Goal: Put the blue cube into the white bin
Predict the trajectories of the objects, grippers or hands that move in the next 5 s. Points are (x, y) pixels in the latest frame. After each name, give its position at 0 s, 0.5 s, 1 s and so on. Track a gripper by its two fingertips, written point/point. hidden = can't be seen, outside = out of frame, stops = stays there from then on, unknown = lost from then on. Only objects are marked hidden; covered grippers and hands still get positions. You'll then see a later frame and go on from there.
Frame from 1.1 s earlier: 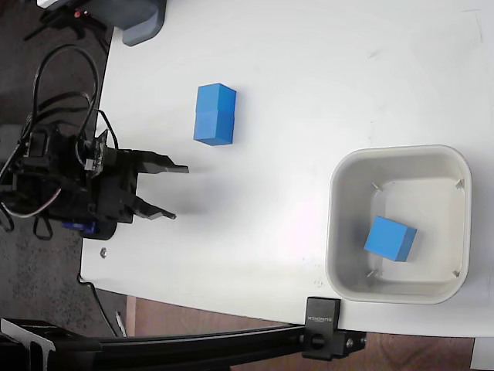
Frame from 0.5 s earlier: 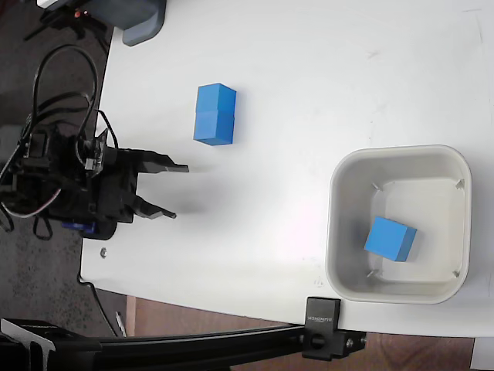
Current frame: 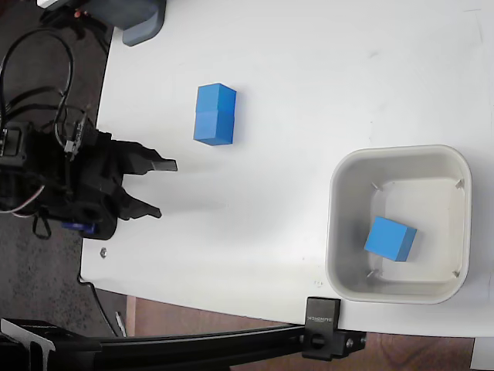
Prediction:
blue cube: (214, 128) (214, 128) (214, 128) (214, 128) (214, 128) (213, 128) (211, 130) (193, 139) (224, 157) (292, 178) (354, 202)
black robot gripper: (177, 165)/(161, 213) (184, 145)/(180, 165) (191, 127)/(198, 124) (197, 118)/(208, 114) (200, 122)/(218, 119) (202, 126)/(226, 124) (203, 129)/(228, 133) (192, 140)/(207, 148) (228, 153)/(234, 174) (300, 164)/(304, 203) (339, 175)/(335, 229)

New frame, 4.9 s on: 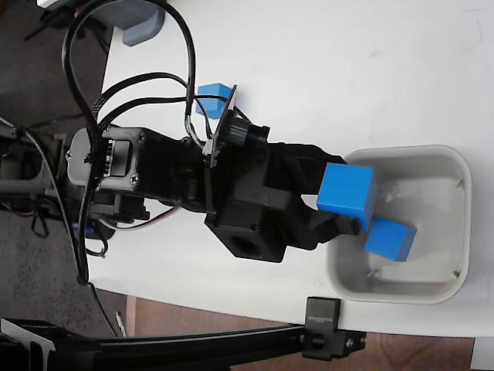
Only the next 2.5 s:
blue cube: (347, 194) (384, 234) stops
blue cube: (391, 239) (422, 243) stops
black robot gripper: (357, 173)/(359, 226) (264, 181)/(237, 240) (186, 163)/(169, 212) (187, 177)/(168, 223) stops

